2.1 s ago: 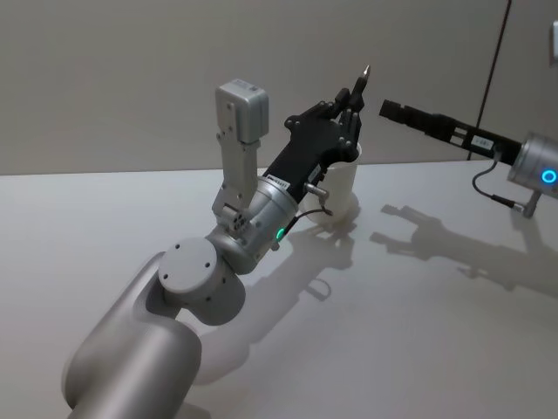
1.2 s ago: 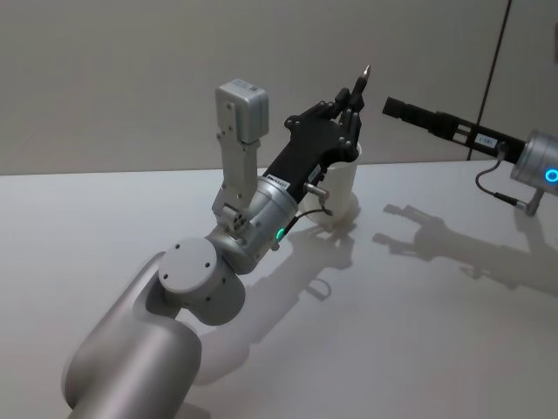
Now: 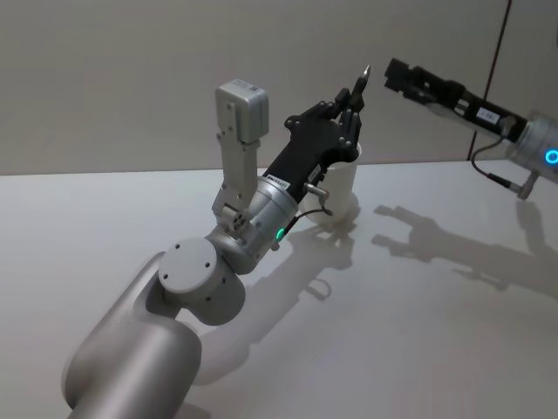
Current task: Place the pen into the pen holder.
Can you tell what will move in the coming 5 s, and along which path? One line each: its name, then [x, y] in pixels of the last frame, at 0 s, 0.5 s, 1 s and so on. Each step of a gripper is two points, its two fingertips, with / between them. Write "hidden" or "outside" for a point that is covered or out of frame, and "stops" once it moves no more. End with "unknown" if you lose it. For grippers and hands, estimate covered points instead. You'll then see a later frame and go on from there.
robot's right gripper: [389, 68]/[389, 77] [390, 46]/[387, 64] [376, 51]/[376, 72] [360, 62]/[363, 82] [356, 66]/[361, 86] [353, 67]/[358, 87] [352, 66]/[357, 86] [352, 68]/[355, 82] [355, 74]/[356, 78] stops

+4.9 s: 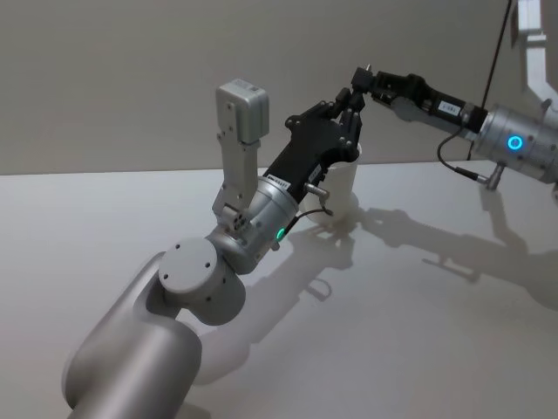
black pen: [344, 120] [344, 120] [344, 120] [344, 120] [344, 120] [351, 109] [378, 74] [407, 39] [390, 48] [373, 57] [356, 75]
robot's left gripper: [349, 96]/[357, 99] [349, 96]/[357, 99] [349, 96]/[357, 99] [343, 92]/[366, 99] [331, 88]/[379, 103] stops
robot's right gripper: [356, 75]/[357, 78] [356, 75]/[357, 78] [356, 75]/[357, 78] [356, 75]/[356, 78] [356, 75]/[357, 78] [358, 72]/[359, 74] [394, 26]/[395, 29] outside outside [385, 6]/[388, 6] [359, 29]/[362, 28]

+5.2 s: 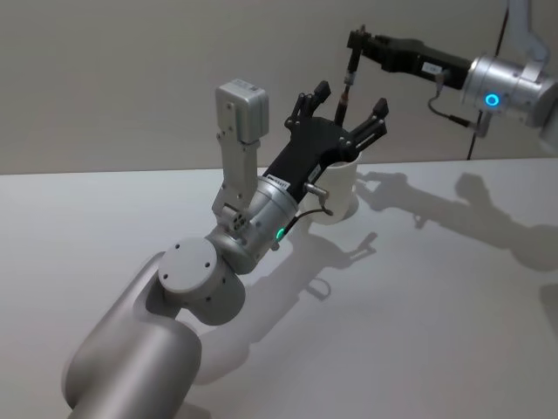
black pen: [349, 83] [340, 100] [326, 135] [315, 164] stops
robot's left gripper: [328, 87]/[382, 105] [328, 87]/[382, 105] [328, 87]/[382, 105] [328, 87]/[382, 105] [328, 87]/[382, 105] [328, 87]/[382, 105] [328, 87]/[382, 105] [328, 87]/[382, 105] [324, 90]/[378, 108] [284, 115]/[339, 137] [247, 139]/[302, 165]
robot's right gripper: [351, 37]/[355, 36] [341, 54]/[345, 53] [331, 61]/[343, 57] [325, 66]/[348, 57] [324, 67]/[349, 58] [324, 65]/[349, 55] [334, 61]/[361, 47] [355, 57]/[384, 42] [359, 59]/[389, 44] [361, 90]/[394, 72] [366, 117]/[402, 98]

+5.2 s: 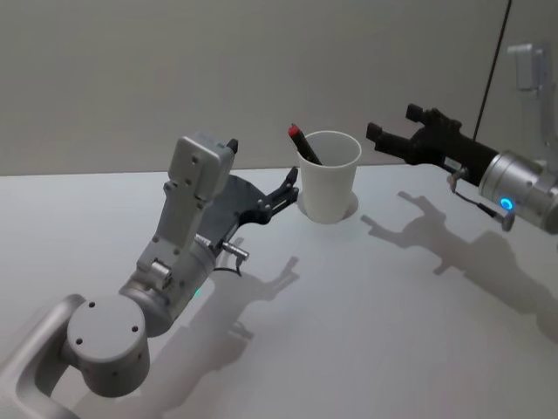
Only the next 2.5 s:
robot's right gripper: [369, 127]/[407, 108] [378, 149]/[421, 129] [391, 167]/[438, 147] [408, 182]/[461, 162] [426, 192]/[485, 173] [429, 193]/[489, 175]

